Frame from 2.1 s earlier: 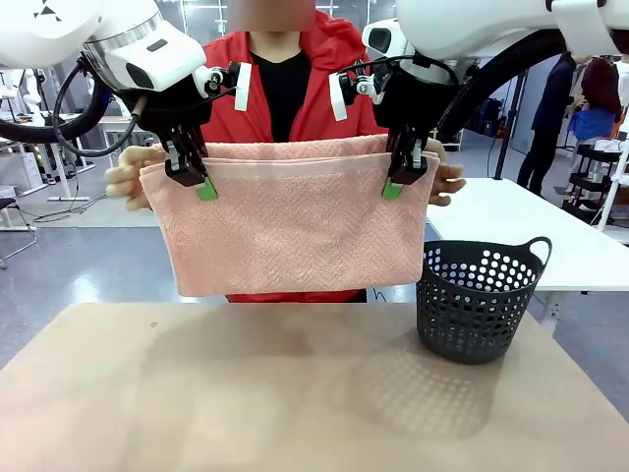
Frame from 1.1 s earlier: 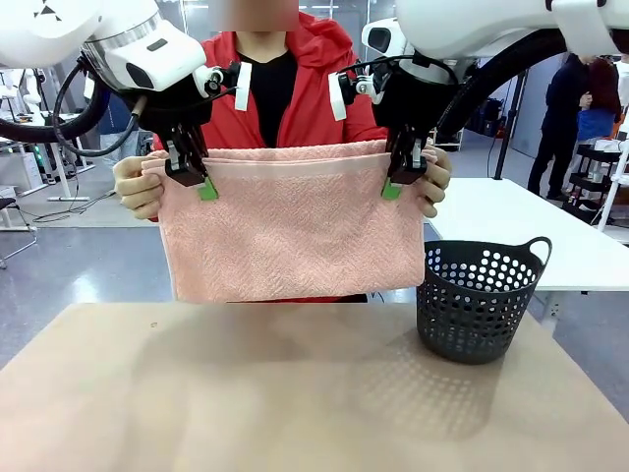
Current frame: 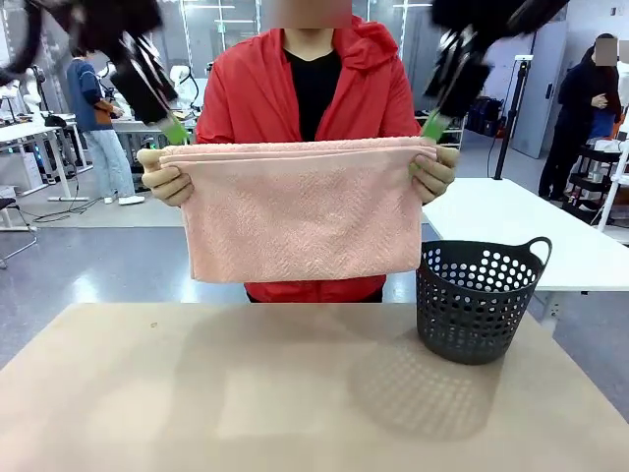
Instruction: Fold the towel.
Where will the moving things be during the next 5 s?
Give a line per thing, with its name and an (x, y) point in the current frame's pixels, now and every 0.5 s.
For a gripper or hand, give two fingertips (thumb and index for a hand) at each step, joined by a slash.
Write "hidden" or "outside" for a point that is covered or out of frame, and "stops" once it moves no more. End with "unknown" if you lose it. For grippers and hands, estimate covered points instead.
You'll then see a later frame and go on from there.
pink towel: (302, 209) (281, 229) (280, 275) (275, 360) (282, 354) (288, 348) (304, 349) (320, 349) (312, 370) (298, 399) (295, 410)
hand on the left: (161, 154)/(178, 172) (157, 185)/(169, 204) (181, 256)/(174, 260) (202, 343)/(168, 361) (230, 312)/(206, 325) (258, 281)/(245, 289) (275, 278)/(268, 287) (292, 275)/(291, 285) (246, 289)/(243, 296) (235, 293)/(232, 302) (224, 304)/(217, 314)
hand on the right: (432, 149)/(416, 159) (384, 161)/(384, 176) (375, 249)/(380, 263) (358, 325)/(374, 343) (353, 324)/(370, 336) (349, 322)/(365, 329) (346, 318)/(364, 329) (344, 314)/(364, 328) (338, 331)/(357, 344) (342, 341)/(357, 353) (367, 313)/(371, 322)
robot's left gripper: (181, 142)/(176, 104) (37, 101)/(1, 79) (19, 114)/outside (15, 111)/outside stops
robot's right gripper: (430, 102)/(427, 139) (594, 68)/(559, 88) (601, 80)/(552, 97) (611, 73)/(560, 89) stops

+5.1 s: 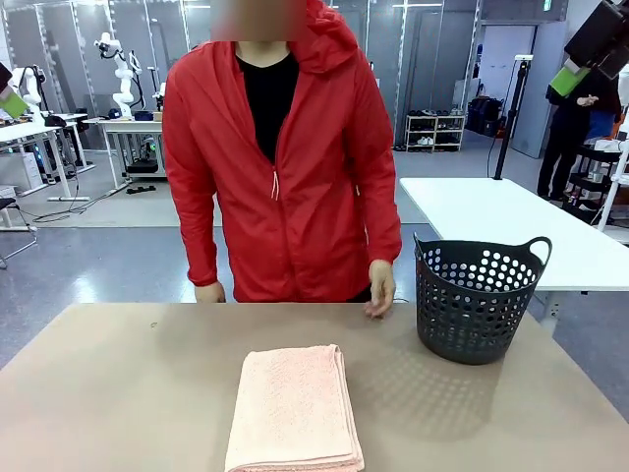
black perforated basket: (476, 300) (466, 287) (456, 273) (485, 203) (490, 196) (493, 192) stops
hand on the left: (222, 306)/(214, 317) (252, 307)/(243, 317) (282, 308)/(272, 318) (376, 292)/(361, 298) (401, 283)/(386, 289) (416, 277)/(401, 285) (418, 281)/(404, 289) (421, 285)/(406, 294) (416, 273)/(403, 281) (411, 261)/(399, 269) (408, 259)/(396, 267)
hand on the right: (372, 308)/(374, 316) (403, 270)/(410, 276) (433, 233)/(445, 237) (445, 176)/(454, 178) (456, 172)/(458, 181) (455, 178)/(455, 192) (443, 191)/(447, 205) outside outside outside outside
robot's left gripper: (15, 111)/outside (22, 123)/outside (62, 222)/(22, 219) (117, 299)/(83, 303) (194, 325)/(163, 339) (225, 363)/(193, 380) (223, 363)/(191, 378) (223, 367)/(191, 380) (238, 378)/(209, 395) (256, 386)/(228, 408) (269, 405)/(268, 406)

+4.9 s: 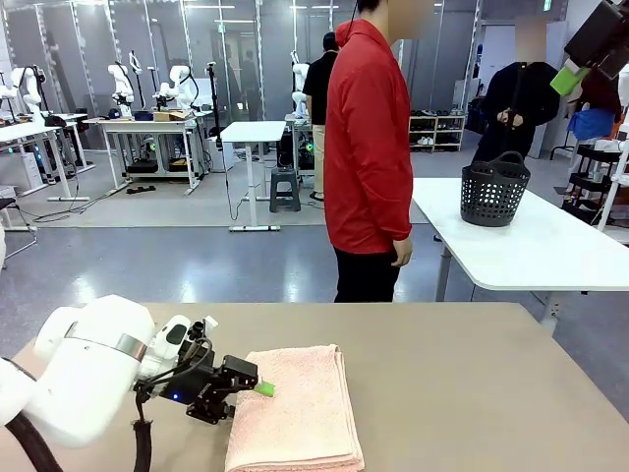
pink towel: (294, 412) (299, 413) (296, 410) (251, 403) (143, 401) (65, 401) (51, 401) (48, 405) stops
robot's left gripper: (270, 404)/(263, 410) (270, 402)/(269, 403) (269, 393)/(265, 397) (228, 379)/(225, 383) (125, 378)/(122, 381) (48, 380)/(44, 383) (24, 378)/(15, 383) (18, 371)/outside outside (3, 353)/outside (2, 355)/outside

